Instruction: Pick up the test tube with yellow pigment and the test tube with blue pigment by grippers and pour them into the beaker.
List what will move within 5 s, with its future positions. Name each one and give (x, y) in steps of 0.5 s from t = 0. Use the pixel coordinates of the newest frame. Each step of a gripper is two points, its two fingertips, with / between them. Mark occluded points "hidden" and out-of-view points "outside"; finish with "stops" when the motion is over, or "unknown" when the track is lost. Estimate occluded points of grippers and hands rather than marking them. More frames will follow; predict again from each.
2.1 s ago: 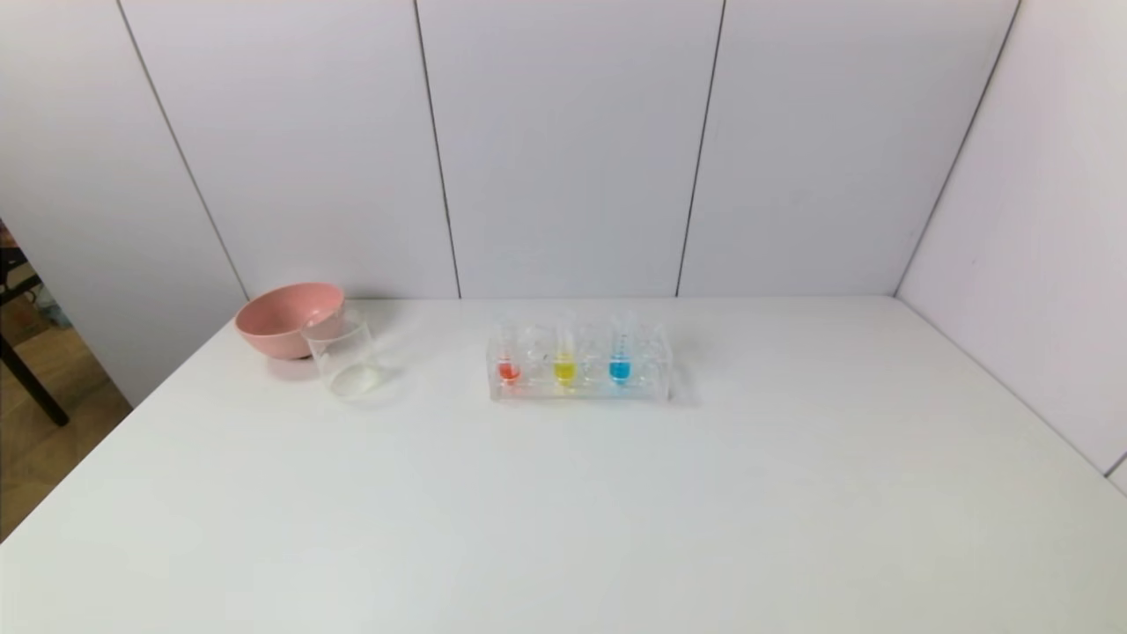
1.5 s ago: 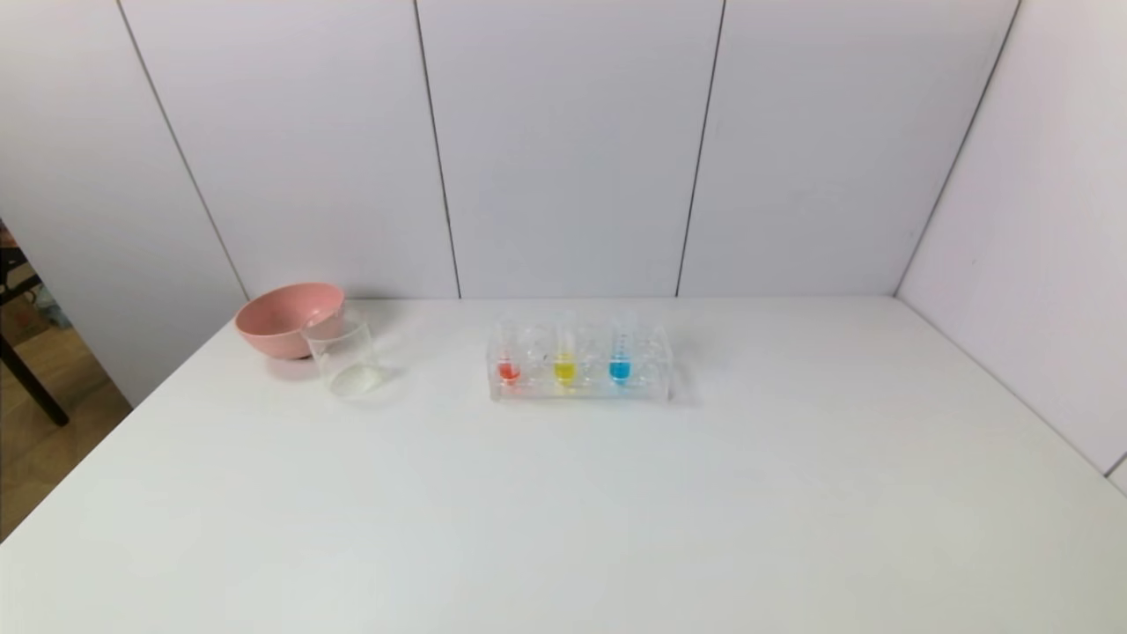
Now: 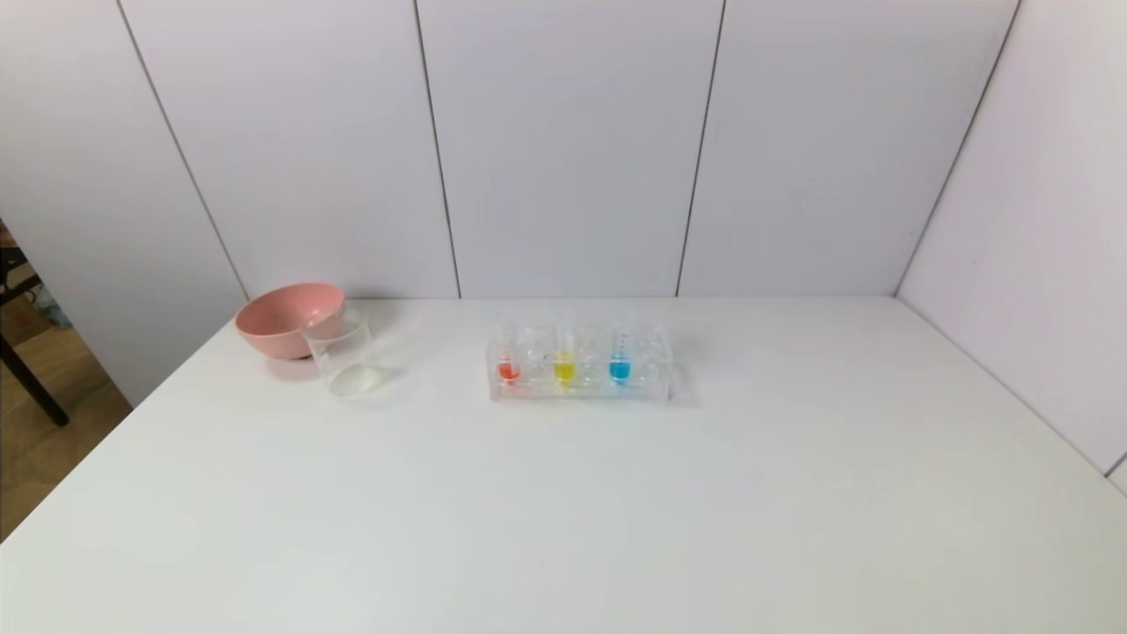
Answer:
robot's left gripper: outside outside outside (17, 400)/(115, 413) (275, 286)/(360, 287) (404, 291)/(493, 291) (463, 317)/(549, 319) (500, 332)/(581, 333) (515, 338)/(592, 339) (514, 332)/(587, 334) (509, 331)/(579, 332)

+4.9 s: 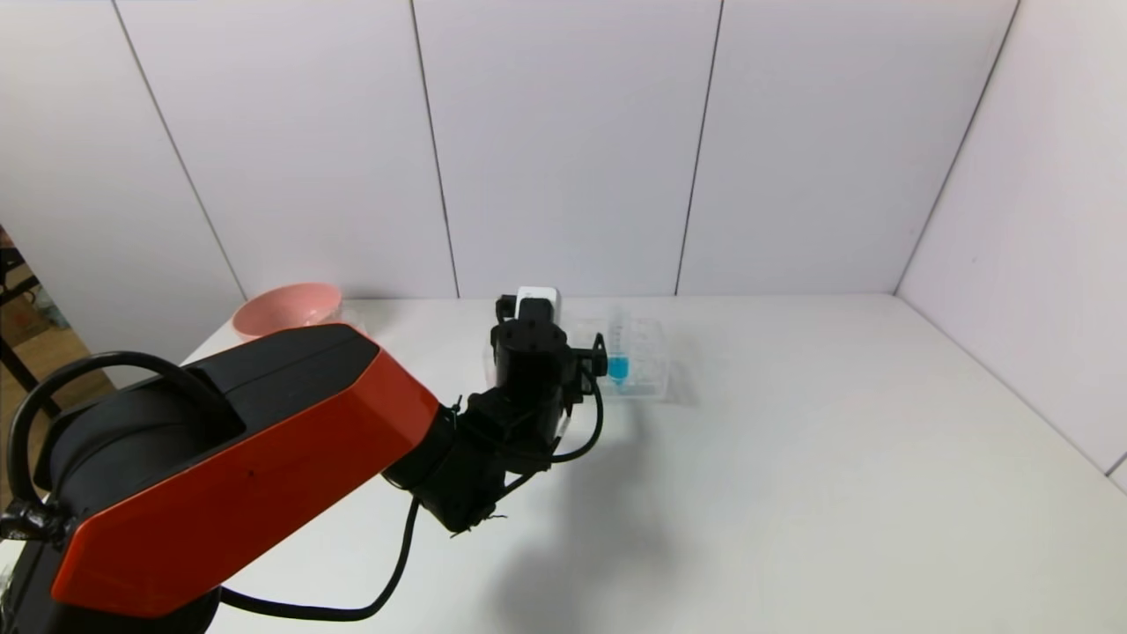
robot's left gripper: (513, 331)/(583, 333) (509, 330)/(578, 331) (513, 321)/(580, 321) (514, 323)/(575, 323) (537, 325)/(557, 325) (538, 324)/(556, 324) (538, 309)/(556, 309) (539, 287)/(559, 288) (538, 268)/(559, 268) (503, 240)/(526, 241) (405, 225)/(428, 224)

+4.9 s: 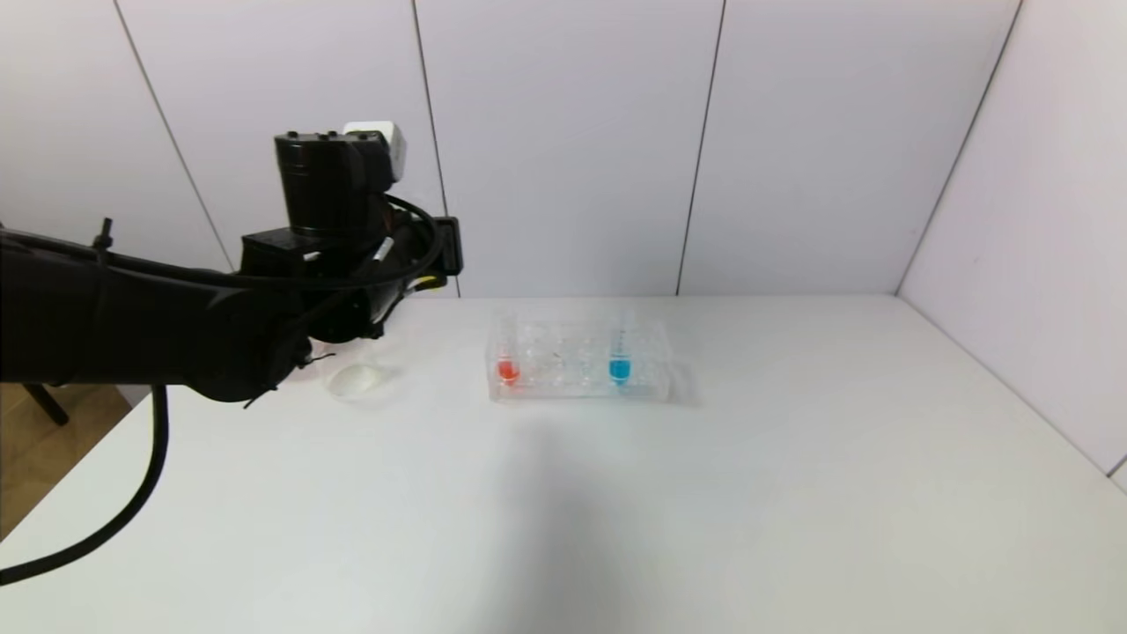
clear test tube with yellow pigment: (417, 245) (330, 243) (268, 248) (244, 256) (220, 264) (208, 273) (194, 271) (206, 284) (228, 293) (234, 301) (237, 310)
robot's left gripper: (419, 226)/(443, 225) (323, 226)/(346, 224) (261, 234)/(284, 231) (227, 243)/(250, 239) (210, 253)/(233, 253) (223, 263)/(243, 268) (208, 253)/(224, 265) (226, 273)/(234, 289) (251, 285)/(255, 301) (255, 292)/(258, 309) (258, 304)/(259, 321)

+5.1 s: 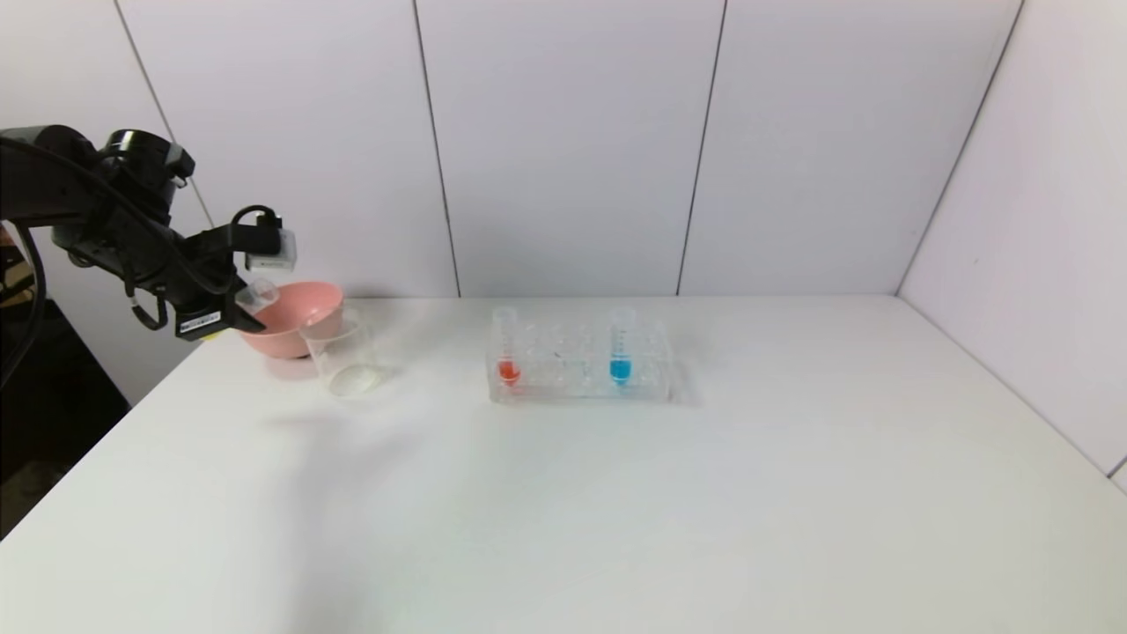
clear test tube with yellow pigment: (238, 312) (242, 315) (246, 317) (252, 319) (259, 319) (263, 320) (266, 319) (272, 320) stops
robot's left gripper: (258, 305)/(260, 322) (264, 311)/(265, 328) (267, 311)/(269, 328) (269, 313)/(269, 330) (273, 313)/(272, 331) stops

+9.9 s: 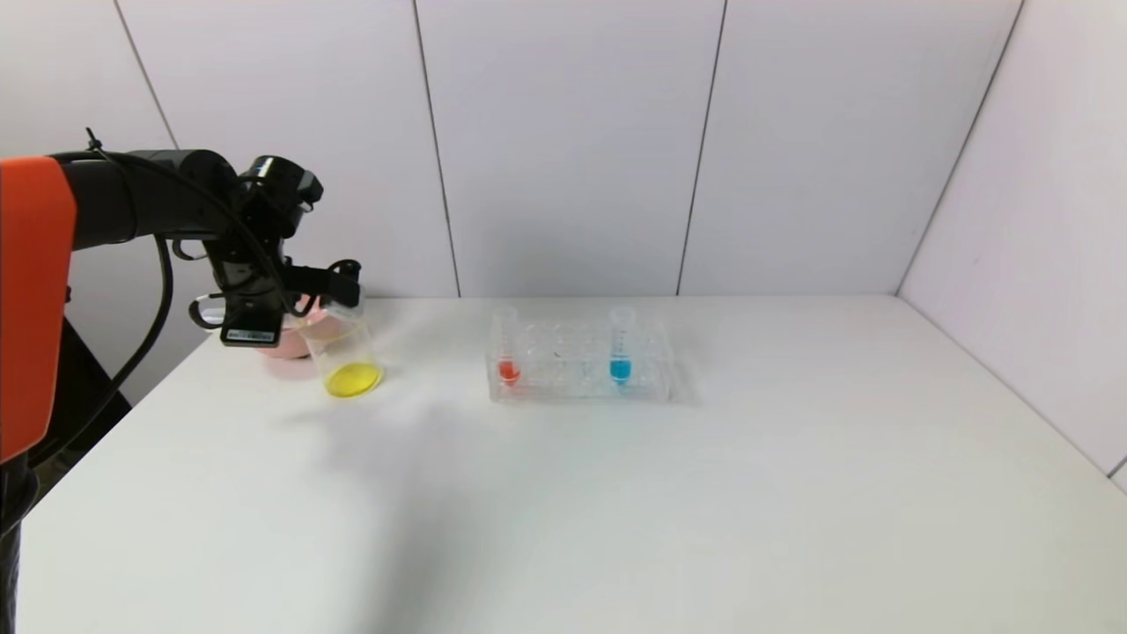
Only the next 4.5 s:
clear test tube with yellow pigment: (273, 319) (274, 319) (285, 310) (283, 260) (271, 243) (257, 249) (243, 255) (254, 270) (265, 284) (292, 326)
robot's left gripper: (269, 315)/(266, 334) (266, 315)/(263, 334) (282, 308)/(282, 327) (300, 260)/(314, 272) (263, 192)/(283, 197) (224, 200)/(246, 201) (243, 230)/(263, 230) (256, 248)/(275, 247) (260, 257)/(281, 255) (244, 254)/(303, 250)

